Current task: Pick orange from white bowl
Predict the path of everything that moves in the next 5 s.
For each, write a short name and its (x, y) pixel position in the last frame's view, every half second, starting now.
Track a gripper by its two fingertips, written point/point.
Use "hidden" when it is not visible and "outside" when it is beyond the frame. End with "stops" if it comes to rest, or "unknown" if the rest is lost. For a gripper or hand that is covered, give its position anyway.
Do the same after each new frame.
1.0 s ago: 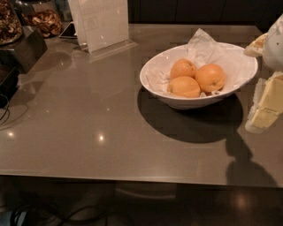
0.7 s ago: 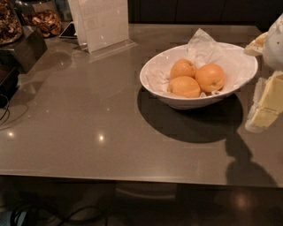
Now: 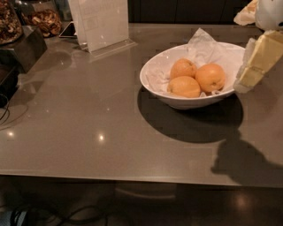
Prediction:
robot gripper with yellow fingers: (240, 88)/(236, 20) (228, 73)/(227, 7) (228, 70)/(231, 8) (228, 66)/(234, 15) (224, 64)/(230, 22) (217, 69)/(221, 32) (211, 79)/(213, 40) (208, 84)/(210, 48) (205, 90)/(208, 56) (205, 95)/(208, 62) (203, 98)/(209, 66)

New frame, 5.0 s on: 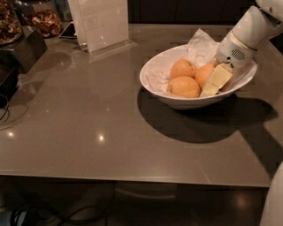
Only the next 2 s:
orange: (210, 78) (209, 80) (210, 80) (217, 71) (220, 59)
robot gripper with yellow fingers: (203, 98)/(209, 66) (198, 97)/(209, 68) (199, 97)/(211, 68) (210, 86)/(218, 59) (214, 76)/(222, 48)

